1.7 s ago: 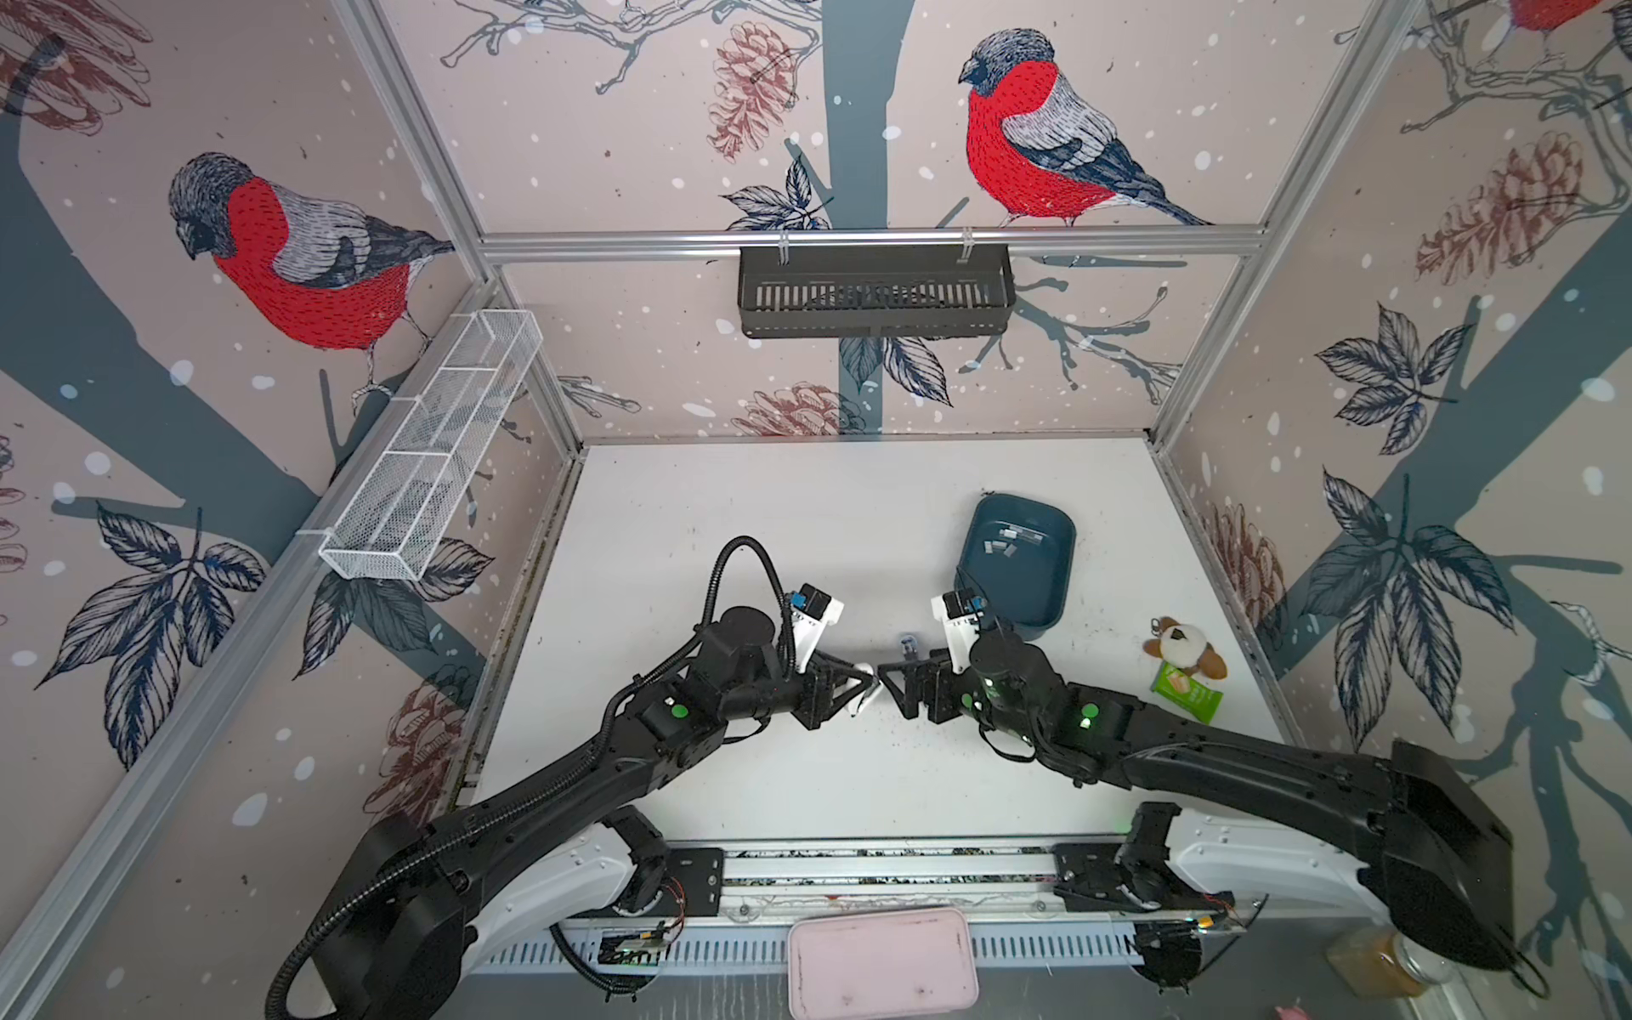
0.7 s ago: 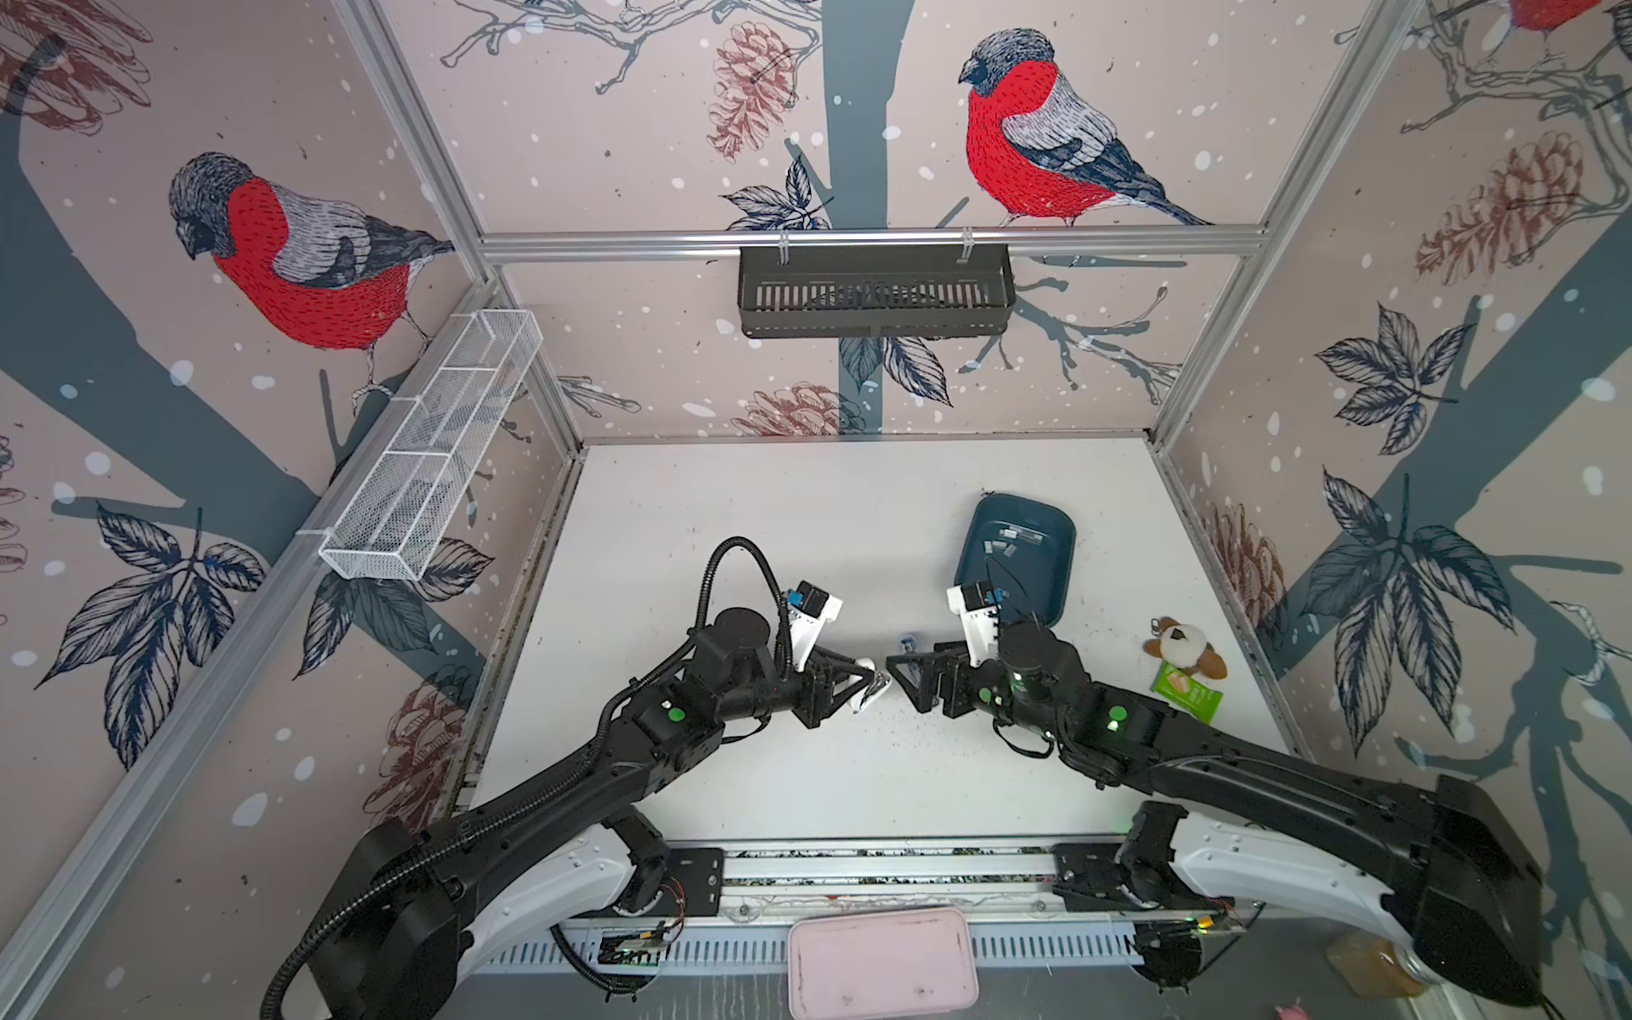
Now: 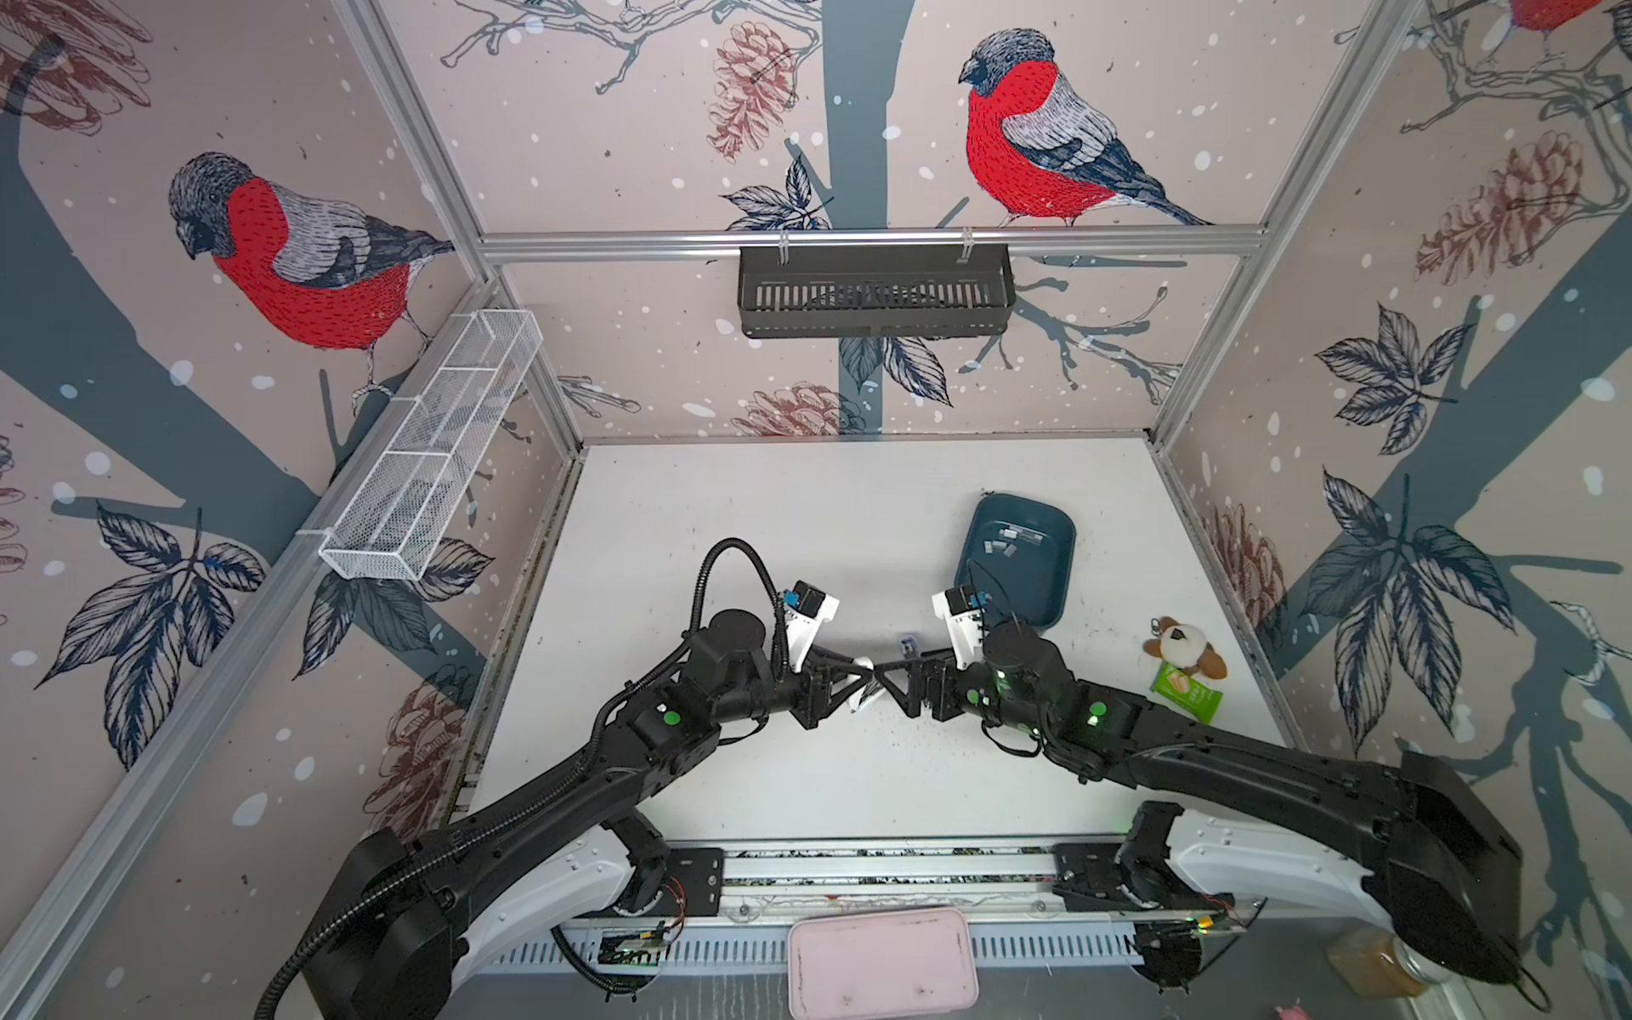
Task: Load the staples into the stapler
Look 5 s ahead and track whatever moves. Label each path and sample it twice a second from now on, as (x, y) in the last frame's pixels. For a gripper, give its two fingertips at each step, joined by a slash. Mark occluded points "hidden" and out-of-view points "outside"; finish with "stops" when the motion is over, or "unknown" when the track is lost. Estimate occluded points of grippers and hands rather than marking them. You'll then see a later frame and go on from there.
robot's left gripper: (860, 666)/(870, 674) (856, 667)/(867, 675) (858, 663)/(868, 671) (859, 662)/(869, 670) (858, 647)/(867, 654) (874, 637)/(879, 644) (877, 626)/(880, 634) (878, 627)/(880, 633) (879, 626)/(881, 633) (879, 626)/(880, 633) (854, 613)/(875, 635)
robot's right gripper: (877, 671)/(920, 658) (883, 686)/(928, 673) (880, 706)/(927, 688) (893, 697)/(938, 680) (917, 682)/(949, 662) (908, 698)/(917, 672) (904, 686)/(906, 661) (887, 681)/(887, 659) (869, 673)/(869, 655) (865, 665)/(866, 657) (871, 677)/(874, 669)

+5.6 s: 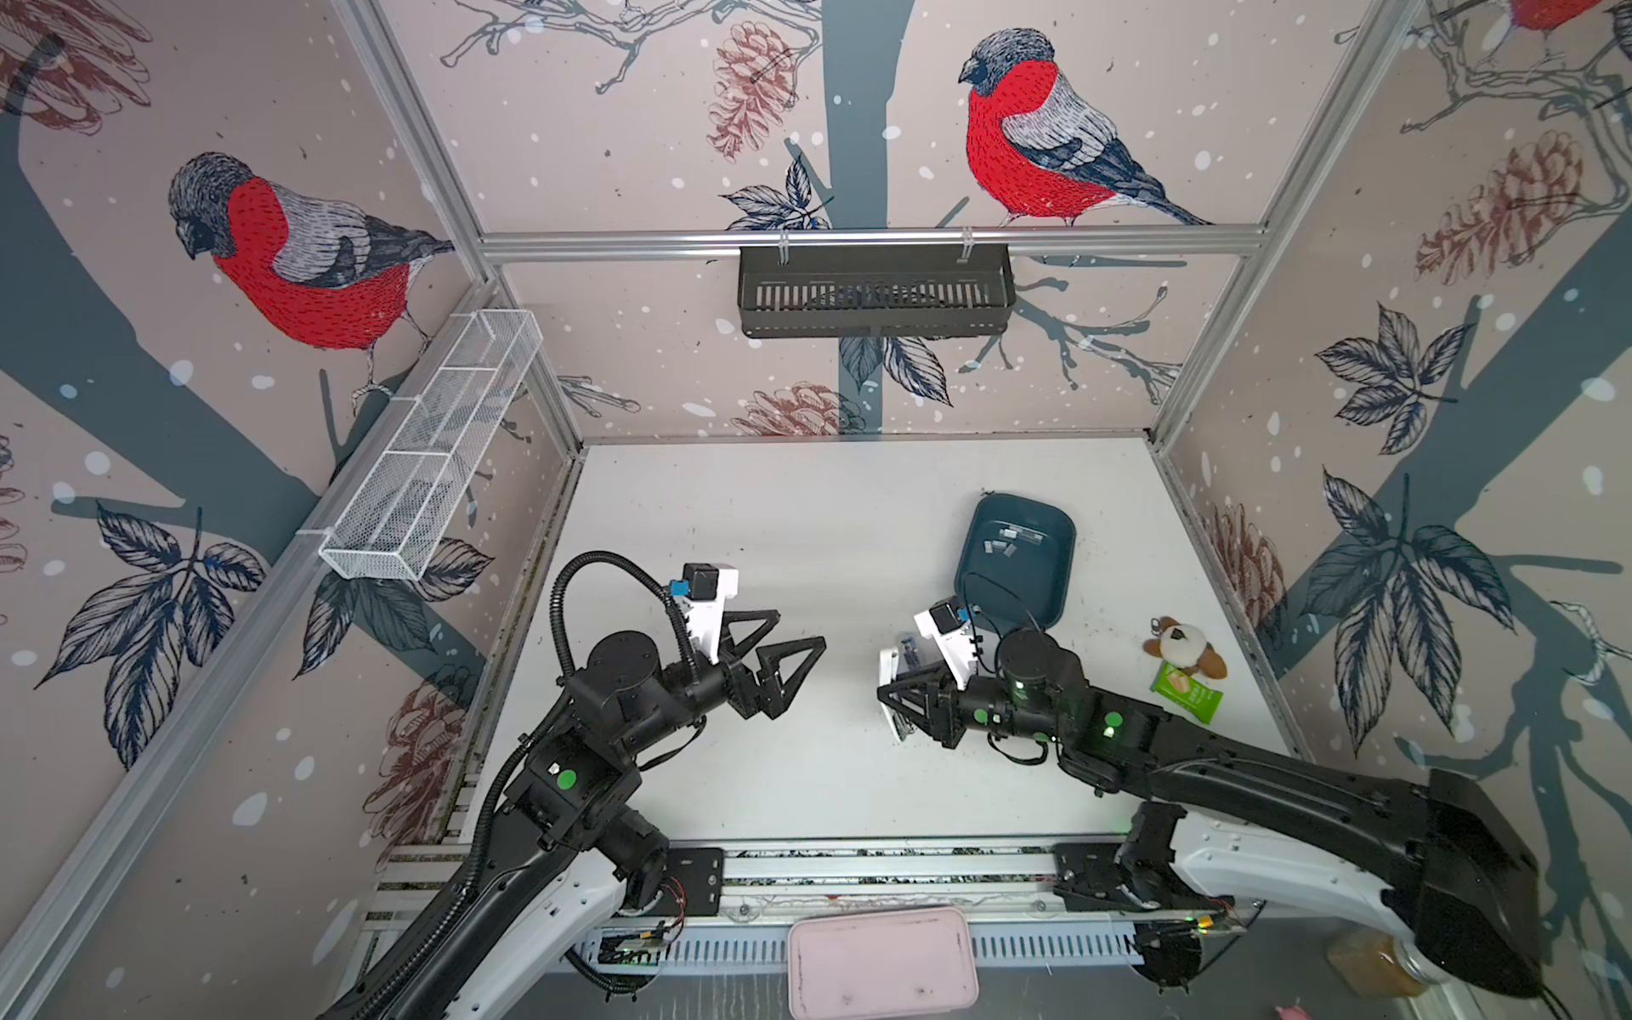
robot's left gripper: (780, 615)/(823, 641) (753, 618)/(803, 654) (740, 617)/(794, 647) (730, 614)/(786, 641) (700, 613)/(762, 630) (692, 613)/(754, 626) (692, 613)/(754, 625) (694, 612)/(755, 624) stops
robot's right gripper: (879, 693)/(886, 686) (863, 693)/(875, 686) (843, 704)/(856, 696) (843, 704)/(856, 696) (852, 697)/(865, 690) (855, 701)/(868, 694) (854, 702)/(869, 695) (849, 704)/(874, 691) (849, 703)/(880, 687) (848, 703)/(882, 686) (864, 687)/(899, 671)

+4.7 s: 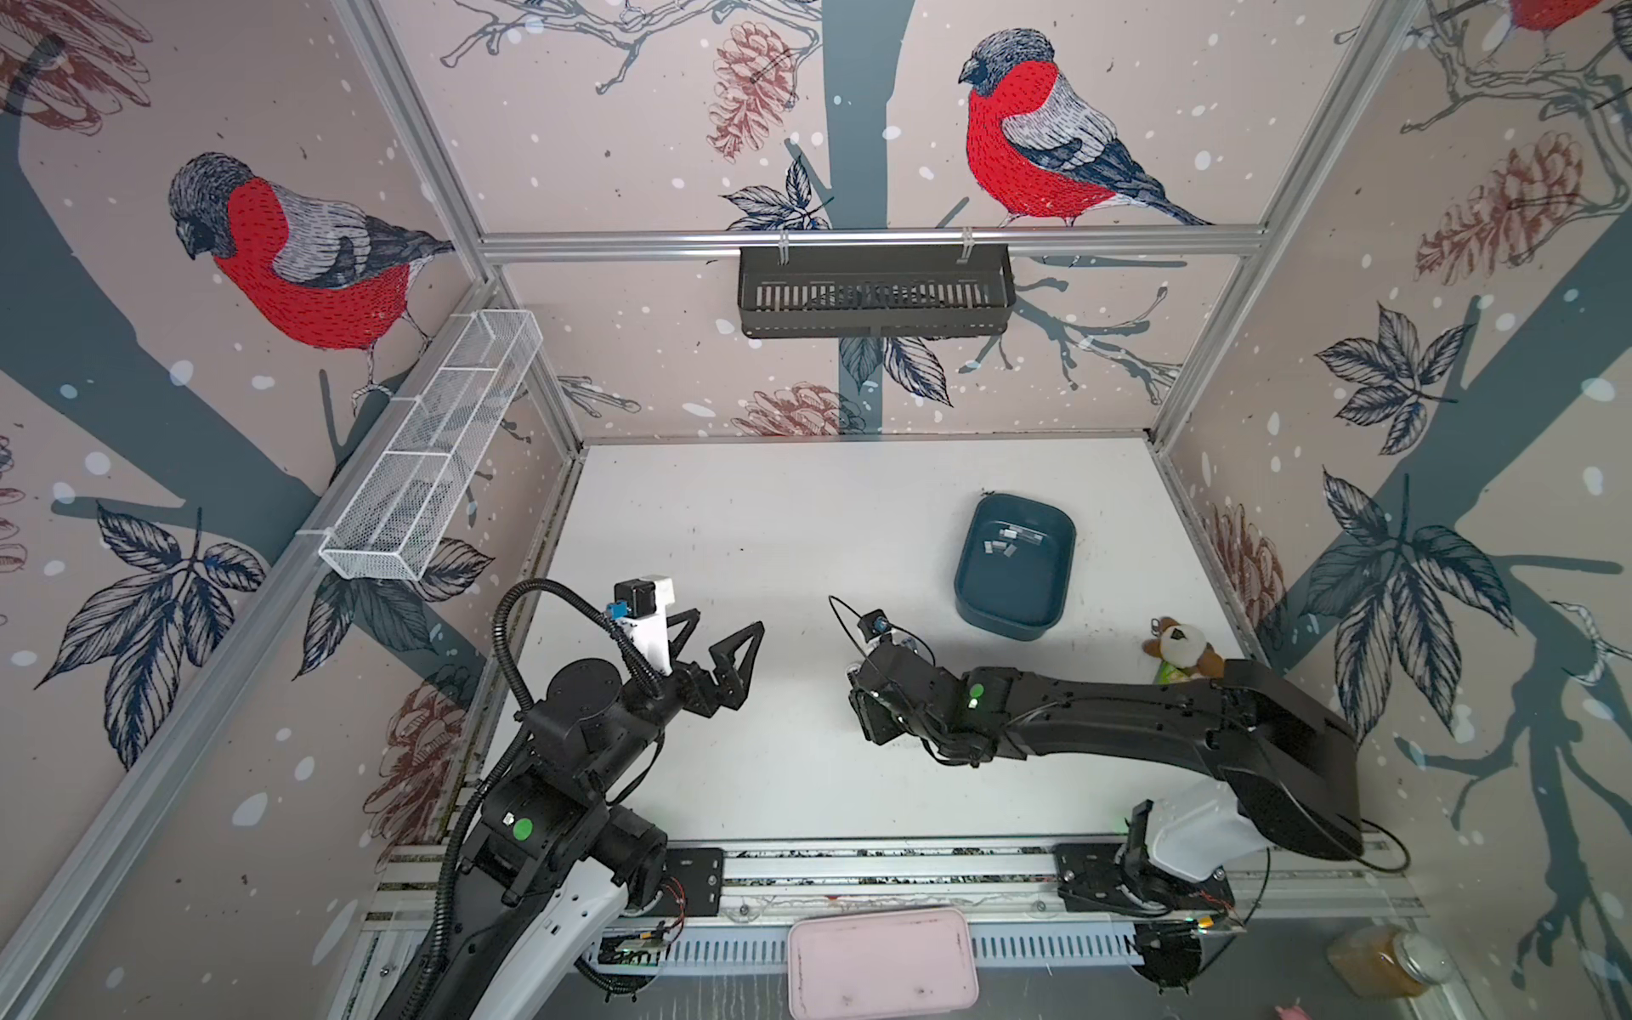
robot's left gripper: (700, 612)/(760, 624) (712, 614)/(772, 626) (744, 601)/(801, 615) (806, 556)/(855, 581) (843, 545)/(882, 579) stops
robot's right gripper: (851, 700)/(885, 683) (878, 674)/(914, 661) (939, 628)/(975, 622) (993, 585)/(1026, 585) (1011, 579)/(1032, 582) (1030, 555)/(1048, 559) (1022, 534)/(1034, 538) (1014, 545)/(1023, 548) stops

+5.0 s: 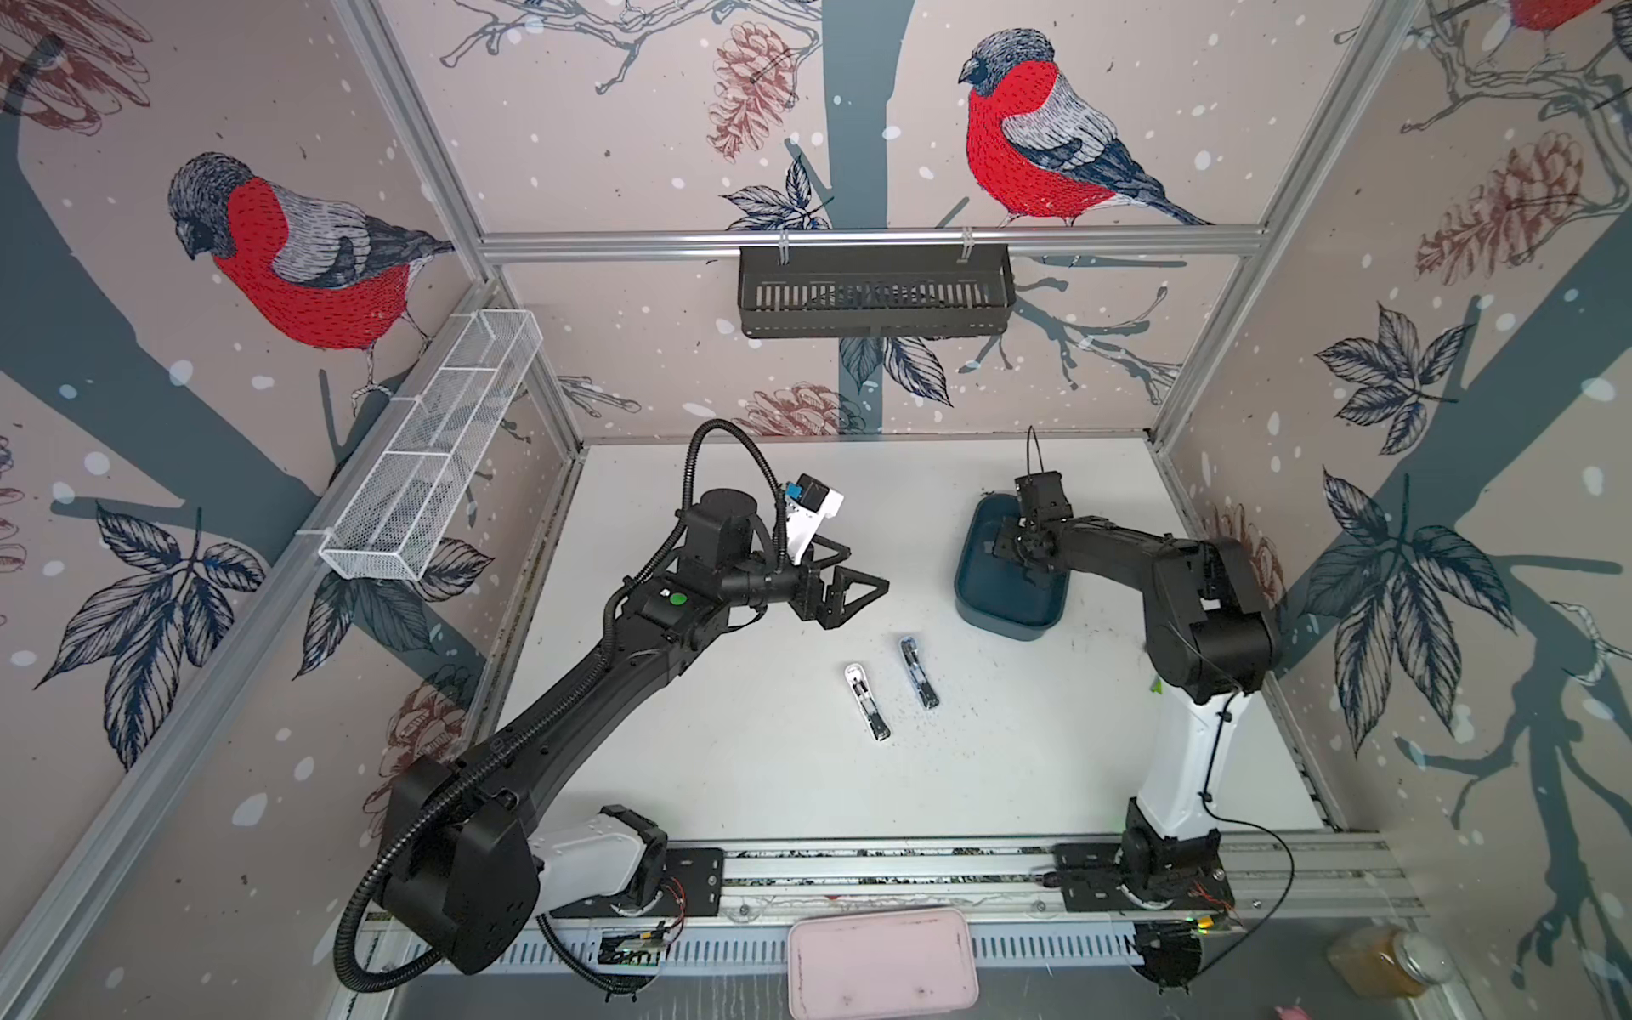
robot's left gripper: (851, 553)/(886, 586) (850, 553)/(886, 586) (850, 552)/(885, 585) (842, 545)/(880, 575) (791, 517)/(837, 537) (738, 565)/(794, 576) (719, 570)/(779, 578) (717, 571)/(775, 578) (738, 586)/(792, 590) (790, 597)/(829, 593) (808, 605)/(836, 600)
robot's right gripper: (1009, 548)/(1013, 549) (1013, 557)/(1015, 557) (1011, 558)/(1012, 558) (1004, 556)/(1006, 556) (936, 558)/(937, 559) (860, 587)/(861, 587) (836, 599)/(838, 599) (831, 603)/(842, 603) (855, 605)/(871, 603) (892, 624)/(920, 614) (890, 634)/(942, 611)

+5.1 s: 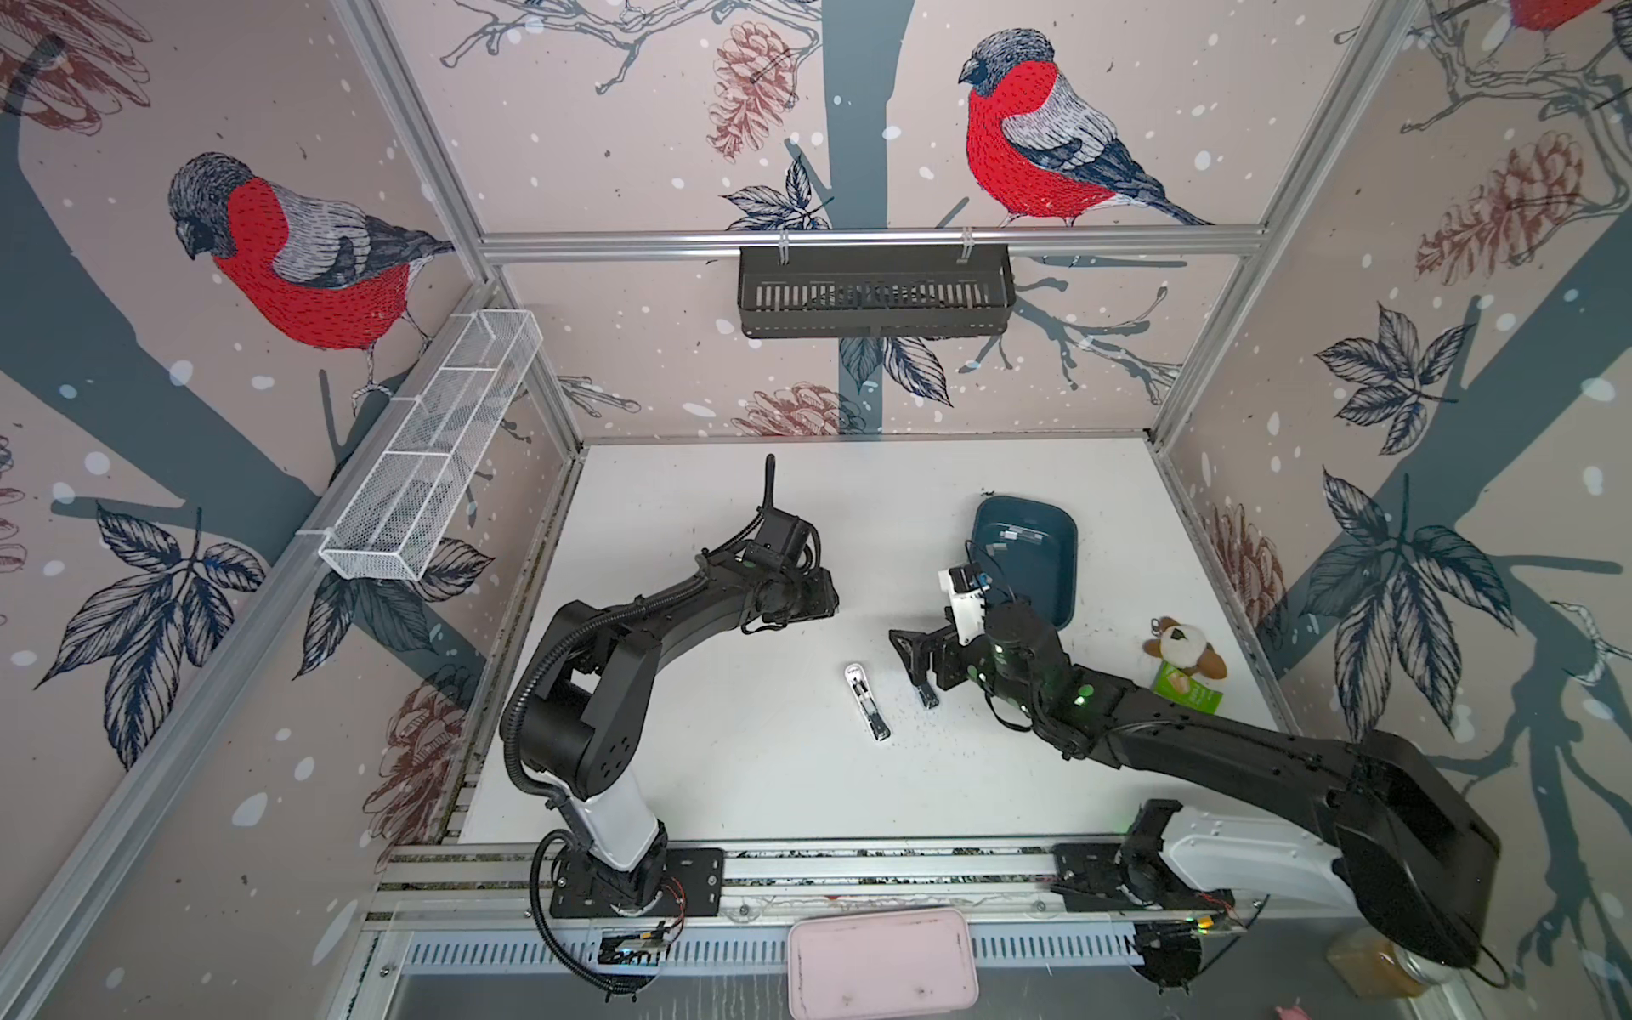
silver staple strip: hidden hidden hidden hidden hidden hidden (831, 617) (844, 595) (853, 583) (860, 575) (868, 556)
robot's left gripper: (811, 605)/(839, 601) (819, 608)/(838, 605) (825, 607)/(838, 605) (829, 609)/(836, 608) (831, 610)/(834, 610) (827, 618)/(829, 618) (828, 621)/(830, 621) (838, 601)/(840, 600) (846, 592)/(847, 591) (852, 585)/(852, 585) (863, 563)/(864, 562)
robot's right gripper: (892, 634)/(944, 612) (900, 631)/(953, 611) (901, 629)/(953, 610) (900, 629)/(953, 610) (902, 623)/(956, 605) (910, 616)/(960, 602) (909, 605)/(953, 596) (910, 595)/(938, 590) (907, 588)/(927, 583) (901, 571)/(915, 569) (903, 558)/(910, 556)

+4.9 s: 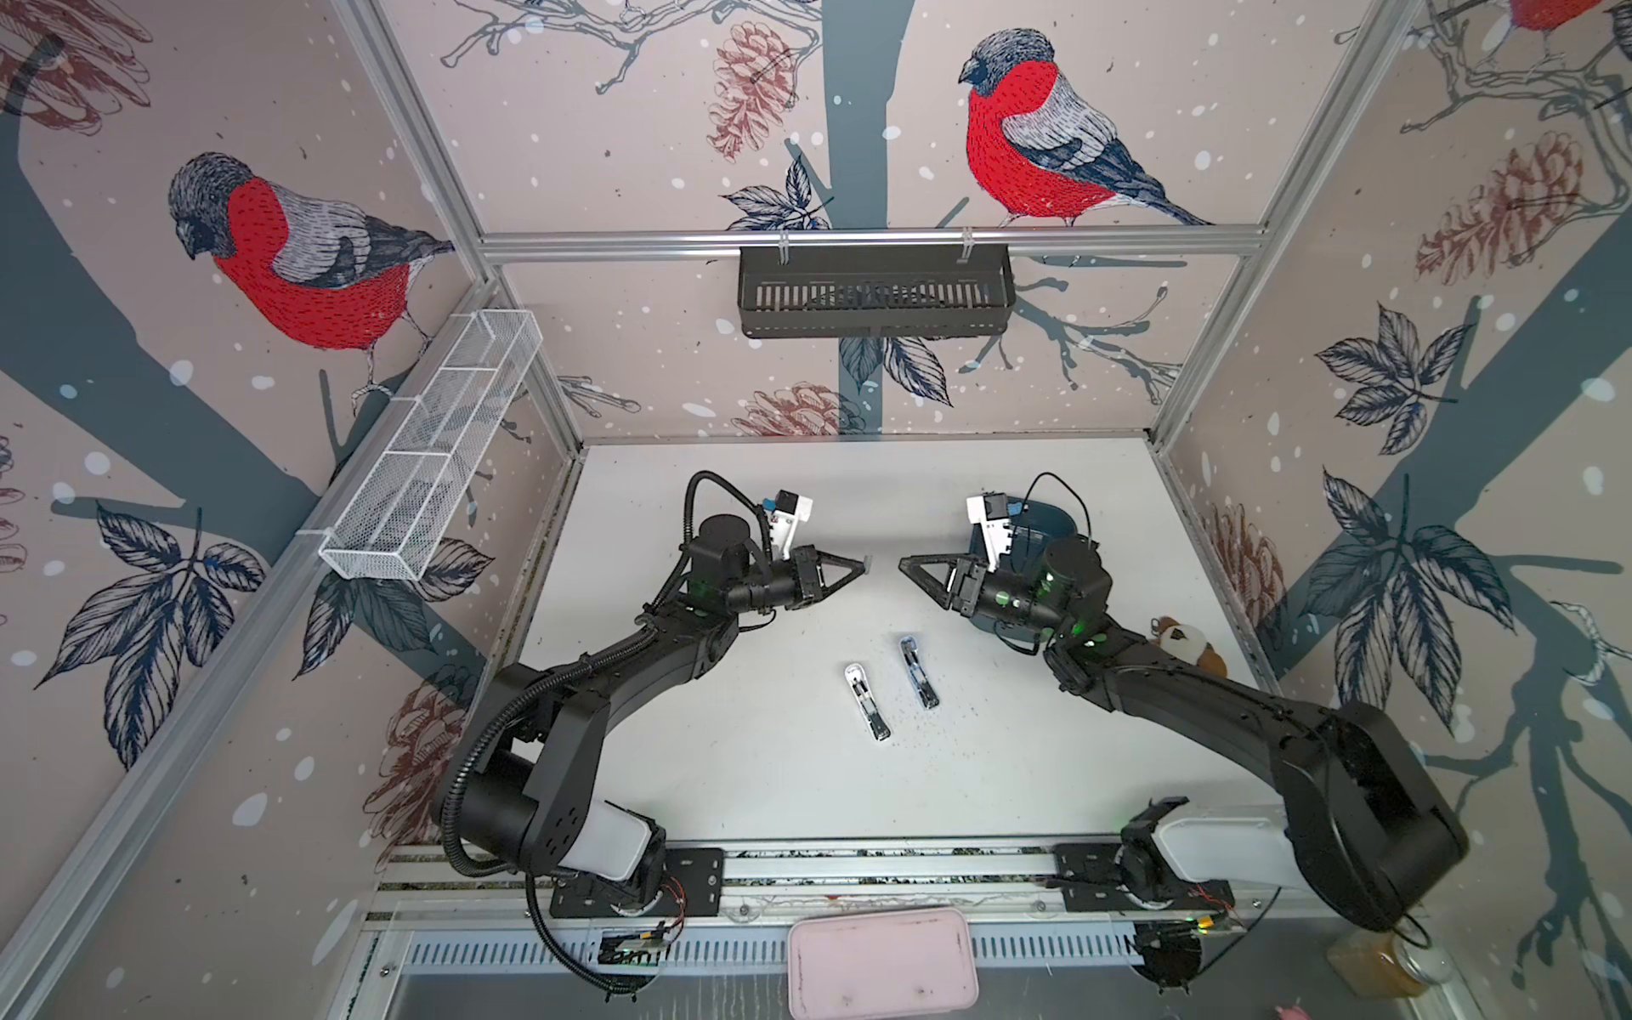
silver staple strip: (867, 561) (872, 538) (867, 533) (865, 533) (867, 538) (872, 541) (872, 542) (874, 543) (884, 554) (897, 603) hidden
robot's left gripper: (862, 567)/(863, 567) (865, 546)/(866, 546) (863, 539)/(863, 538) (860, 539)/(860, 538) (864, 541)/(864, 540) (869, 543)/(869, 543) (870, 544)/(870, 544) (869, 544)/(869, 544) (850, 552)/(851, 550) (812, 583)/(845, 589) (789, 595)/(829, 622)
robot's right gripper: (902, 563)/(910, 561) (905, 540)/(907, 540) (890, 528)/(889, 529) (884, 525)/(881, 525) (877, 524)/(874, 524) (873, 525)/(871, 525) (872, 526)/(871, 526) (873, 526)/(872, 526) (883, 535)/(883, 535) (893, 585)/(898, 583) (917, 650)/(923, 646)

